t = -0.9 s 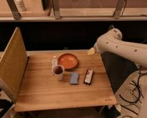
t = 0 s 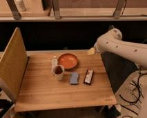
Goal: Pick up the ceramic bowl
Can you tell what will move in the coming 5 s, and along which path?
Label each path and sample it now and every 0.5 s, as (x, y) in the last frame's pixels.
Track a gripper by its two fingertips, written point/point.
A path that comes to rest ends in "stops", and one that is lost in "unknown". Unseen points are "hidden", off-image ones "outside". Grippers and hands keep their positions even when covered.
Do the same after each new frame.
robot's right gripper: (88, 54)/(103, 48) (88, 54)/(103, 48) (88, 54)/(103, 48) (82, 52)/(96, 45) (77, 55)/(88, 46) (76, 53)/(88, 47) (75, 54)/(87, 48) (74, 55)/(85, 49) (73, 60)/(83, 54) (70, 63)/(80, 57) (73, 61)/(79, 58)

